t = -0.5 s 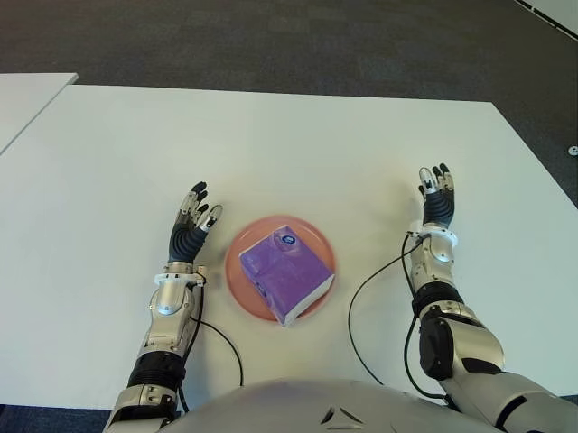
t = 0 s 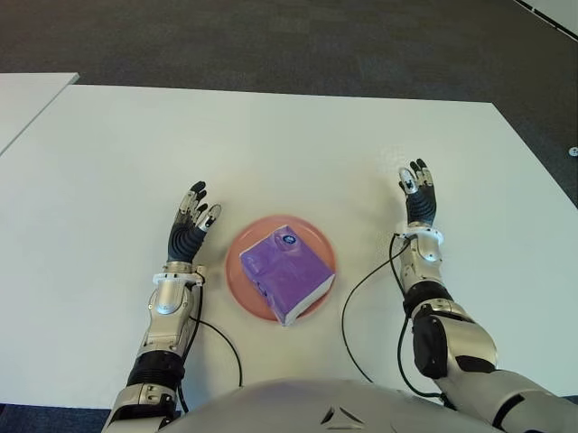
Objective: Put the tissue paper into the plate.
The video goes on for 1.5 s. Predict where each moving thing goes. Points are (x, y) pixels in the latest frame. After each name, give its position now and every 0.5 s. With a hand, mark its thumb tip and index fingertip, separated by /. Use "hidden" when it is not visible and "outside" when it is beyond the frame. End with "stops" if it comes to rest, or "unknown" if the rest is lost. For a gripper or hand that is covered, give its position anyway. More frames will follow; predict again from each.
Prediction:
right robot hand: (402, 169)/(419, 160) (355, 190)/(369, 170) (331, 206)/(348, 171) (321, 216)/(338, 168)

